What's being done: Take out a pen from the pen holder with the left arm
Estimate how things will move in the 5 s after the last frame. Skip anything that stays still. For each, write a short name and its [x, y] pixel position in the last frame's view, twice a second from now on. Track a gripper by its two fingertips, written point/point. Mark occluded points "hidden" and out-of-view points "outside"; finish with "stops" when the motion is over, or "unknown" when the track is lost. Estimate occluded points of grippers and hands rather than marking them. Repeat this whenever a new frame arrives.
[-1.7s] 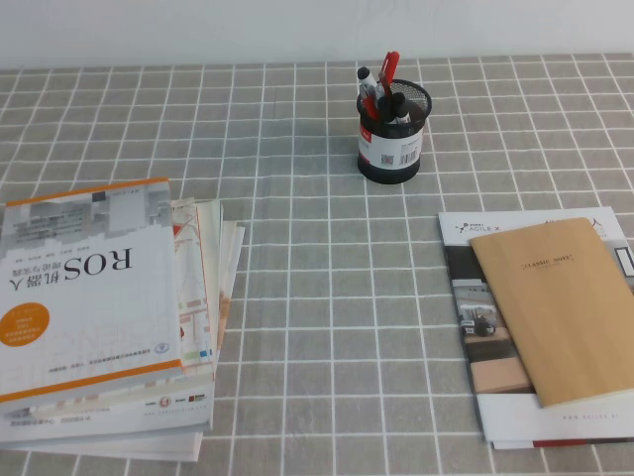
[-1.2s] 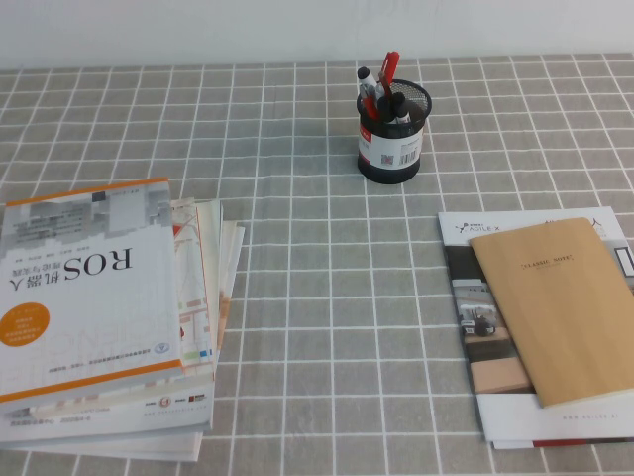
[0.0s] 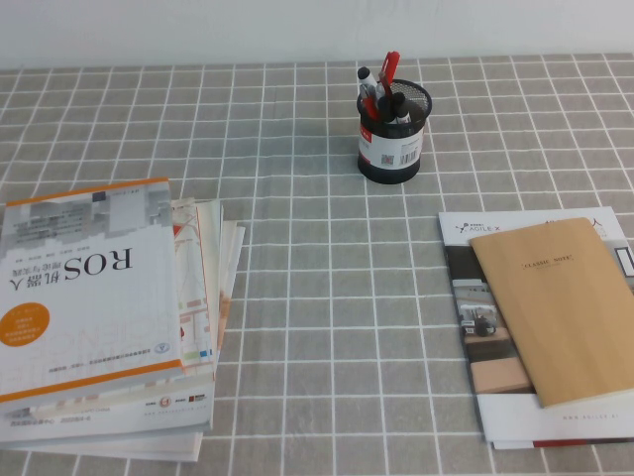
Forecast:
black robot gripper: outside outside outside outside [52, 152]/[86, 176] [256, 142]/[299, 171] [307, 124]/[349, 151] [284, 139]/[323, 164] [261, 154]/[296, 178] [210, 139]/[244, 159] [118, 79]/[154, 89]

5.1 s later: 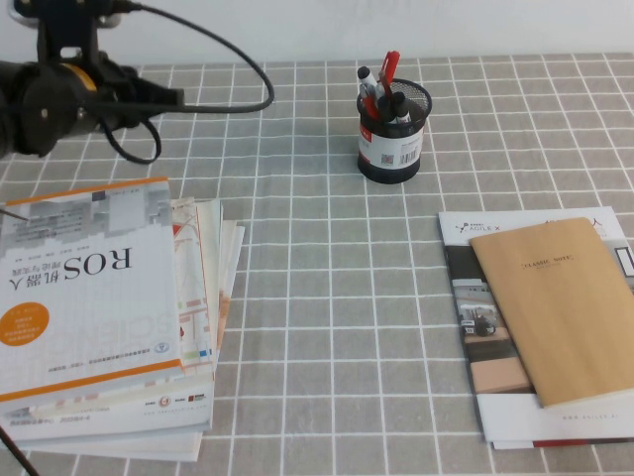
black robot gripper: [99, 67]/[136, 75] [121, 55]/[168, 57] [268, 132]/[271, 143] [297, 114]/[327, 136] [317, 74]/[360, 98] [328, 74]/[370, 94] [336, 88]/[375, 109] [349, 88]/[379, 103] [358, 91]/[383, 103] [360, 90]/[381, 101] [362, 87]/[377, 97]

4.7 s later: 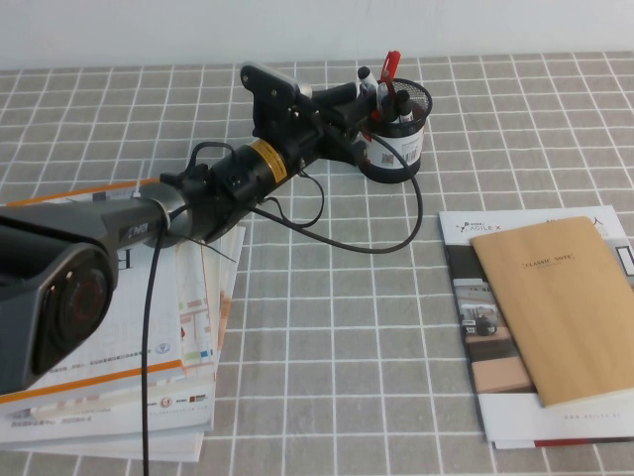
red pen: [379, 127] [380, 126] [380, 126] [385, 109] [377, 88] [350, 62] [292, 32] [131, 66] [99, 186] [229, 256] [263, 275]
black robot gripper: [360, 88]/[377, 99] [364, 86]/[377, 95] [369, 83]/[376, 91] [377, 58]/[385, 66] [381, 43]/[390, 52] outside outside outside [105, 132]/[109, 137] [238, 196]/[232, 203] [270, 218]/[262, 226]

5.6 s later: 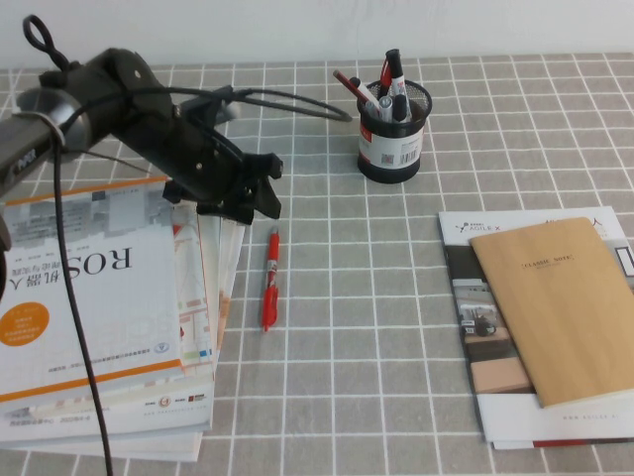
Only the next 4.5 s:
black robot gripper: [277, 214]/[248, 222] [222, 85]/[219, 96] [143, 130]/[156, 139] [69, 278]/[80, 291] outside outside outside outside outside outside

